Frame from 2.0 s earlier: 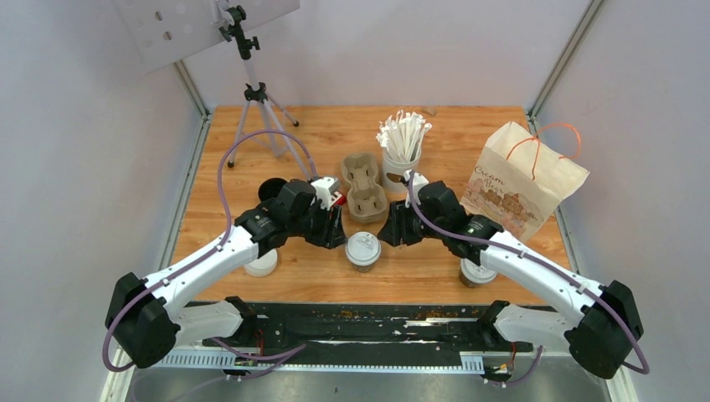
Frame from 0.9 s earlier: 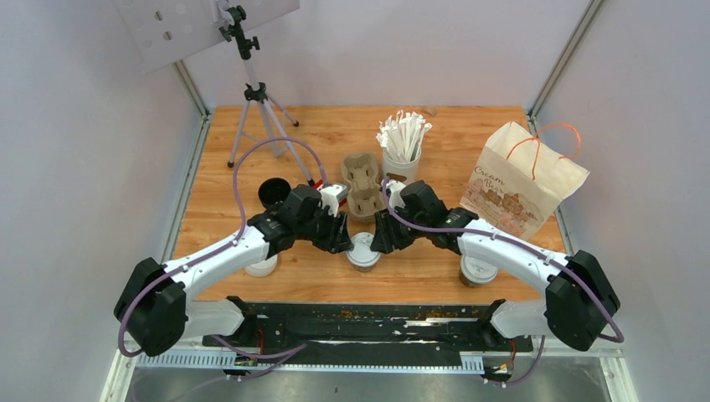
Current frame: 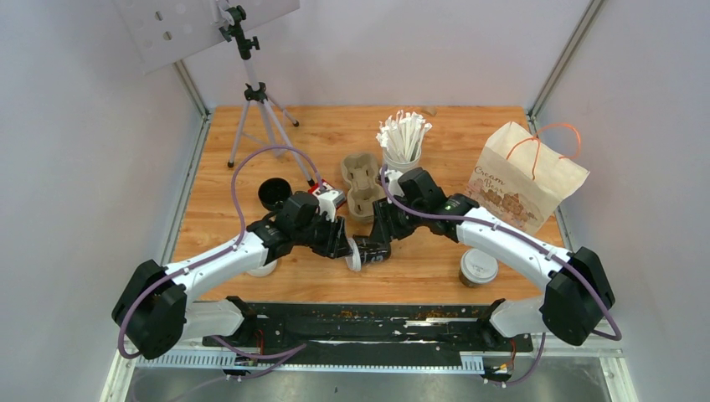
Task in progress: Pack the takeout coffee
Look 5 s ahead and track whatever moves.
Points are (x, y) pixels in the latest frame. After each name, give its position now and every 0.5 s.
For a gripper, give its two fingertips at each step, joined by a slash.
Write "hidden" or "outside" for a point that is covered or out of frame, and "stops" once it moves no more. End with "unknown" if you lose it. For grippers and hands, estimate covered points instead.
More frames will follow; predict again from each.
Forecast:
dark coffee cup: (373, 251) (368, 237) (367, 238) (363, 239) (358, 241) (362, 256) (366, 267) stops
white cup lid: (353, 254) (348, 258) (333, 266) (333, 267) (333, 267) (333, 267) (333, 267) (333, 268) (339, 258) (350, 237) (361, 216)
robot's left gripper: (343, 249)/(352, 252) (337, 246)/(348, 250) (320, 249)/(335, 253) (291, 243)/(309, 244) (294, 247)/(311, 247) (297, 248)/(312, 249) (305, 260)/(316, 261) (313, 262)/(318, 262) (315, 258)/(315, 258) (321, 226)/(321, 226) (346, 218)/(346, 218)
robot's right gripper: (371, 239)/(382, 234) (371, 239)/(387, 235) (358, 234)/(379, 230) (359, 235)/(376, 229) (372, 230)/(374, 230) (378, 254)/(379, 253) (376, 262)/(384, 260) (374, 253)/(395, 248) (374, 241)/(405, 231) (377, 229)/(401, 200) (370, 238)/(388, 198)

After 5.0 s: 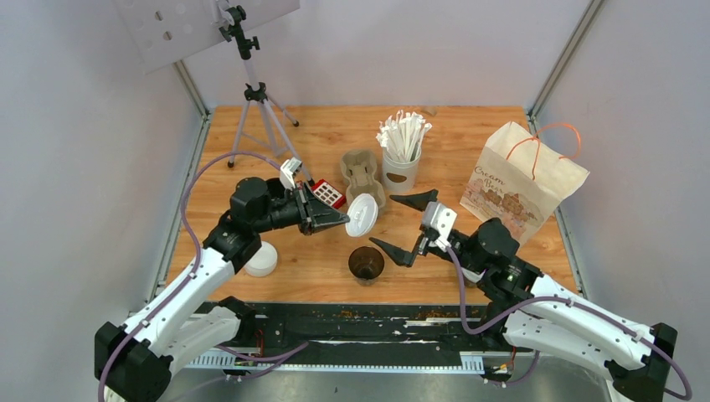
white cup lid: (362, 214) (361, 210) (362, 211) (361, 212) (362, 214) (362, 215) (369, 211) (371, 251) (369, 258) (368, 265) (367, 265)
robot's left gripper: (347, 217)/(347, 217) (353, 214)/(353, 214) (354, 215)/(354, 215) (354, 217)/(354, 217) (355, 219)/(355, 219) (355, 222)/(355, 221) (316, 208)/(336, 202) (262, 213)/(293, 215) (246, 213)/(279, 215) stops
robot's right gripper: (369, 238)/(388, 197) (360, 233)/(376, 193) (355, 233)/(371, 194) (355, 232)/(370, 196) (354, 235)/(369, 195) (355, 235)/(368, 198) (362, 227)/(377, 196) (364, 255)/(387, 236) (359, 266)/(384, 248) (355, 271)/(379, 252) (354, 271)/(378, 251)

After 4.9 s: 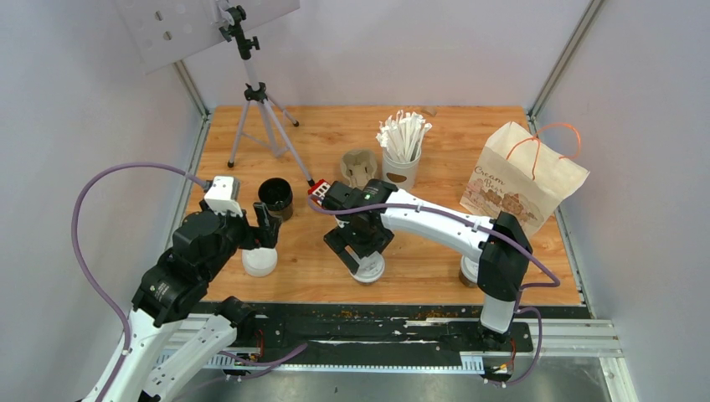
robot's left gripper: (246, 214)/(279, 217) (246, 214)/(280, 217) (247, 215)/(280, 218) (276, 219)/(301, 224) (331, 247)/(343, 251) (339, 255)/(350, 258) (345, 254)/(354, 257) (343, 258)/(353, 260) (346, 252)/(358, 255) (352, 256)/(362, 259) (353, 257)/(364, 260)
robot's right gripper: (354, 271)/(378, 252) (354, 270)/(379, 250) (356, 264)/(380, 244) (365, 245)/(389, 230) (375, 253)/(391, 245) (377, 254)/(387, 249) (378, 256)/(386, 252) (378, 256)/(385, 252) (377, 256)/(385, 252) (377, 257)/(388, 252) (382, 256)/(396, 251)

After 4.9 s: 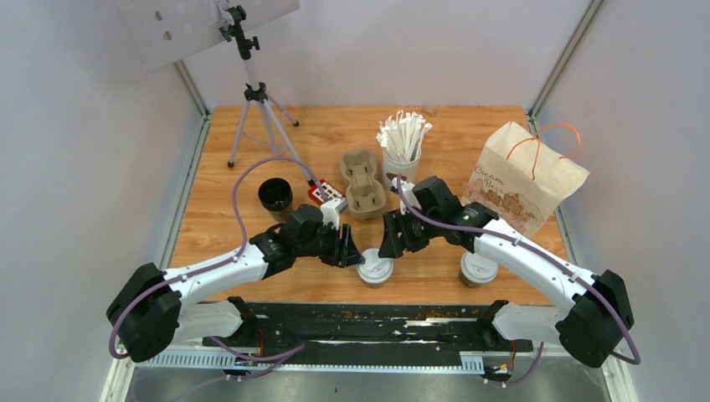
robot's left gripper: (353, 257)/(363, 260) (354, 257)/(365, 260) (355, 257)/(365, 260) (354, 257)/(364, 260) (353, 256)/(363, 260) (349, 260)/(359, 262) (343, 255)/(356, 257) (350, 252)/(357, 254) (356, 257)/(358, 258) (350, 242)/(360, 244) (297, 196)/(327, 205)
robot's right gripper: (380, 254)/(395, 248) (383, 263)/(395, 261) (384, 271)/(395, 269) (381, 273)/(390, 271) (381, 272)/(388, 271) (382, 261)/(395, 258) (380, 254)/(395, 250) (378, 259)/(388, 257) (380, 263)/(386, 262) (377, 254)/(398, 249) (362, 258)/(389, 241)

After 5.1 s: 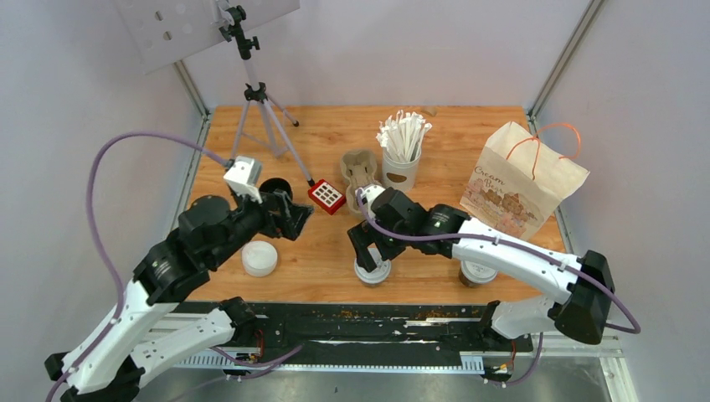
dark coffee cup: (372, 269) (374, 269) (376, 268) (394, 255) (426, 243) (440, 238) stops
white cup lid: (372, 265) (374, 265) (376, 265) (394, 251) (427, 237) (442, 232) stops
robot's left gripper: (281, 197)/(312, 206) (249, 205)/(282, 212) (250, 207)/(283, 213) (250, 208)/(284, 214) (257, 209)/(290, 216) (260, 209)/(293, 216) (261, 208)/(294, 216) (262, 210)/(294, 218) (271, 219)/(302, 230) (276, 221)/(306, 234) (281, 223)/(310, 235)
robot's right gripper: (359, 262)/(386, 243) (357, 272)/(383, 251) (360, 273)/(384, 252) (372, 263)/(396, 244) (418, 233)/(447, 224) (428, 232)/(458, 224) (427, 230)/(461, 222) (425, 202)/(460, 193) (470, 144)/(513, 134) (505, 145)/(551, 137) (495, 164)/(533, 151)

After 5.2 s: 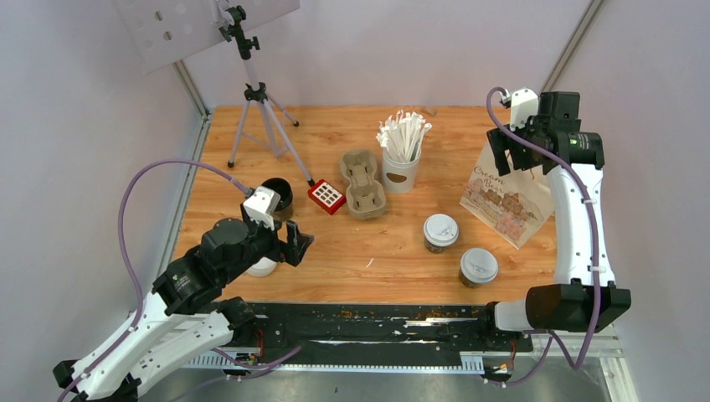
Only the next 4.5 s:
printed paper bag: (522, 183) (522, 183) (516, 182) (515, 154) (513, 119) (454, 139) (397, 200) (371, 222) (370, 227) (369, 235)
robot's left gripper: (283, 224)/(312, 236) (289, 222)/(318, 235) (291, 223)/(320, 235) (290, 222)/(319, 234) (289, 213)/(320, 224) (279, 196)/(313, 201) (260, 193)/(296, 194) (260, 199)/(294, 199) (267, 202)/(300, 200) (280, 210)/(310, 211)
robot's right gripper: (499, 164)/(530, 153) (497, 164)/(516, 155) (506, 158)/(508, 157) (525, 132)/(526, 132) (538, 90)/(540, 90) (495, 110)/(497, 108) (429, 172)/(429, 170) (381, 195)/(381, 193) (366, 213)/(366, 211) (351, 250)/(353, 230)

